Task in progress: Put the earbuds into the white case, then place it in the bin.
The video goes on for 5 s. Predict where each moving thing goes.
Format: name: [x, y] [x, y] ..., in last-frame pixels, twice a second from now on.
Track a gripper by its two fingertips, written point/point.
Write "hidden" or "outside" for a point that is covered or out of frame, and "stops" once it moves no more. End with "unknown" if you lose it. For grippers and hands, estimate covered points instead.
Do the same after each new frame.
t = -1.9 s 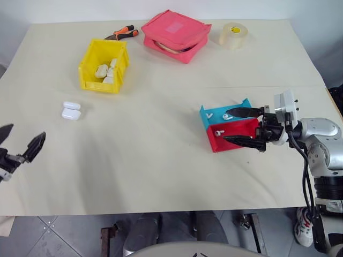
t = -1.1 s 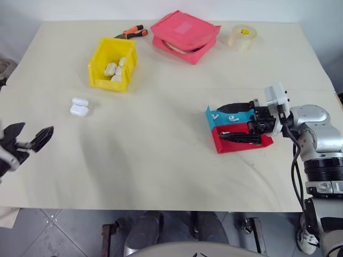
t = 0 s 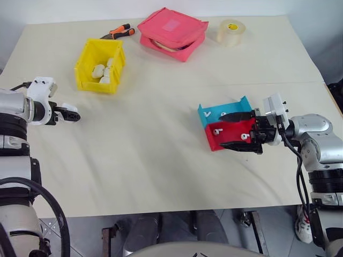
white earbud charging case: [68, 112] [69, 111] [71, 113] [100, 97] [171, 88] [189, 120] [193, 127] [193, 134] stops
white earbud: [245, 137] [245, 136] [244, 136] [248, 137] [250, 138] stops
white earbud: [225, 115] [225, 115] [224, 115] [228, 116] [230, 116] [233, 117] stops
white earbud: [207, 114] [207, 114] [206, 114] [210, 114] [212, 115] [215, 115] stops
left gripper: [75, 113]/[80, 118] [75, 113]/[84, 120] [74, 113]/[83, 121] [101, 95]/[110, 106] [168, 81]/[180, 100] [187, 111]/[197, 133] [191, 117]/[201, 140] [190, 124]/[201, 146] stops
right gripper: [218, 118]/[219, 145] [220, 119]/[220, 145] [221, 119]/[221, 146] [228, 116]/[226, 141] [243, 117]/[235, 143] [264, 126]/[251, 149] [276, 142]/[268, 157] [281, 141]/[274, 157] [256, 126]/[256, 141] [253, 129]/[253, 141] [249, 132]/[250, 140]

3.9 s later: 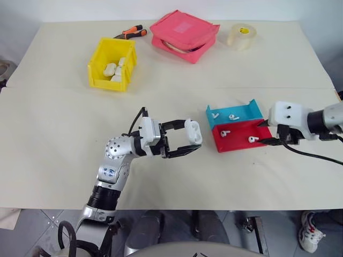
white earbud charging case: [193, 132] [193, 133] [192, 133] [191, 134] [193, 134] [193, 133] [191, 133] [190, 132] [189, 128] [187, 120] [183, 114]
white earbud: [253, 139] [253, 139] [253, 138] [251, 138] [220, 130] [194, 123] [192, 123] [193, 124] [192, 122] [190, 115] [185, 109]
left gripper: [191, 123]/[202, 145] [190, 123]/[201, 145] [189, 123]/[200, 146] [188, 124]/[199, 146] [190, 124]/[201, 148] [192, 124]/[202, 150] [190, 124]/[199, 150] [189, 123]/[199, 148] [188, 119]/[198, 144] [184, 112]/[195, 136] [180, 106]/[192, 128]
right gripper: [257, 126]/[256, 141] [253, 129]/[254, 141] [250, 132]/[251, 140] [246, 134]/[248, 141] [217, 125]/[217, 133] [192, 118]/[190, 126] [191, 117]/[188, 126] [192, 119]/[189, 128] [192, 115]/[189, 130] [212, 110]/[205, 131] [260, 120]/[248, 139]

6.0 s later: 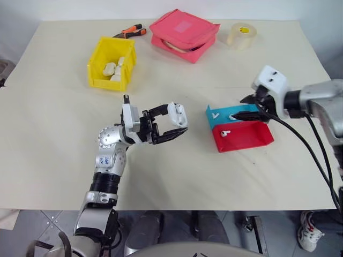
white earbud charging case: [178, 115] [179, 118] [174, 124] [174, 125] [174, 124] [173, 127] [174, 129] stops
white earbud: [180, 109] [181, 112] [175, 119] [175, 119] [175, 119] [175, 122] [175, 124] stops
white earbud: [233, 118] [228, 122] [225, 124] [223, 126] [222, 126] [221, 126] [221, 125] [222, 124] [223, 123] [221, 120] [219, 118]
white earbud: [215, 116] [211, 121] [208, 123] [207, 125] [206, 125] [204, 125] [204, 124] [204, 123] stops
left gripper: [174, 107]/[188, 128] [176, 110]/[190, 131] [170, 118]/[184, 135] [170, 119]/[184, 136] [170, 118]/[184, 135] [170, 121]/[184, 137] [171, 124]/[184, 140] stops
right gripper: [240, 102]/[231, 116] [233, 106]/[229, 116] [220, 116]/[215, 124] [221, 111]/[216, 119] [222, 107]/[216, 114] [222, 110]/[217, 117] [223, 113]/[218, 119] [222, 112]/[217, 119] stops

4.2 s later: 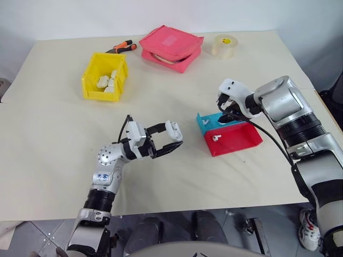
white earbud charging case: [174, 131] [173, 131] [173, 131] [175, 132] [179, 136] [181, 140] [182, 144] [184, 146] stops
white earbud: [175, 126] [175, 126] [174, 126] [176, 127] [181, 131] [183, 135] [185, 139] [186, 140] stops
white earbud: [222, 122] [220, 119] [219, 117] [214, 118] [208, 124] [205, 133] [197, 143] [191, 142] [187, 145] [186, 146] [187, 147]
white earbud: [205, 122] [206, 122] [206, 122] [207, 122] [208, 122] [210, 122] [211, 122] stops
left gripper: [171, 125]/[183, 142] [171, 125]/[183, 142] [171, 125]/[183, 141] [172, 126]/[184, 143] [177, 128]/[187, 148] [179, 132]/[188, 153] [181, 136]/[189, 157] [183, 137]/[191, 159] stops
right gripper: [222, 116]/[218, 121] [221, 114]/[217, 119] [219, 112]/[216, 118] [214, 115]/[211, 120] [209, 121]/[206, 127] [205, 130]/[202, 137] [196, 140]/[193, 146] [192, 139]/[189, 144] [188, 142]/[183, 148] [187, 143]/[183, 149] [188, 144]/[184, 151]

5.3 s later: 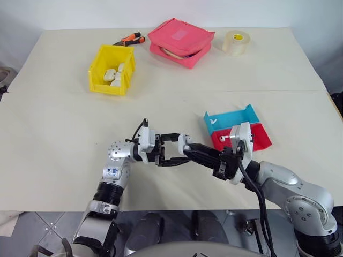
white earbud charging case: [185, 146] [186, 145] [186, 145] [185, 142] [183, 140] [179, 137] [175, 134] [172, 131] stops
white earbud: [188, 140] [189, 139] [189, 139] [188, 137] [185, 134] [181, 131] [177, 129] [174, 126] stops
white earbud: [186, 148] [188, 147] [189, 147] [189, 146] [190, 149] [196, 153] [201, 157] [204, 159] stops
left gripper: [184, 137]/[192, 158] [184, 136]/[193, 158] [185, 136]/[194, 157] [183, 134]/[192, 155] [181, 131]/[190, 152] [177, 128]/[187, 149] [173, 126]/[183, 146] [170, 124]/[180, 143] stops
right gripper: [188, 144]/[183, 151] [189, 144]/[184, 151] [190, 143]/[185, 150] [194, 139]/[186, 151] [201, 136]/[188, 153] [215, 136]/[202, 155] [228, 136]/[216, 156] [241, 133]/[230, 151] [243, 121]/[232, 136] [240, 120]/[228, 135] [245, 107]/[231, 121]

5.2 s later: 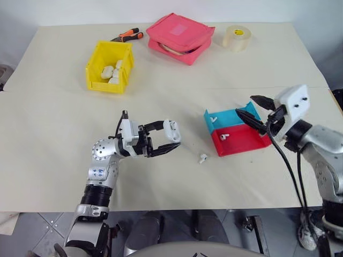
white earbud: [174, 125] [171, 126] [168, 128] stops
white earbud: [213, 119] [212, 119] [210, 116] hidden [210, 117] [210, 117] [209, 117] [208, 118] [206, 118] stops
left gripper: [169, 124]/[181, 143] [167, 125]/[180, 143] [165, 127]/[177, 145] stops
right gripper: [250, 97]/[235, 109] [225, 99]/[219, 114] [213, 105]/[207, 118] [212, 101]/[206, 114] [210, 100]/[205, 113] [217, 101]/[211, 115] [215, 103]/[211, 117] [207, 107]/[207, 121] [203, 108]/[204, 122] [202, 110]/[204, 124] [201, 111]/[204, 125]

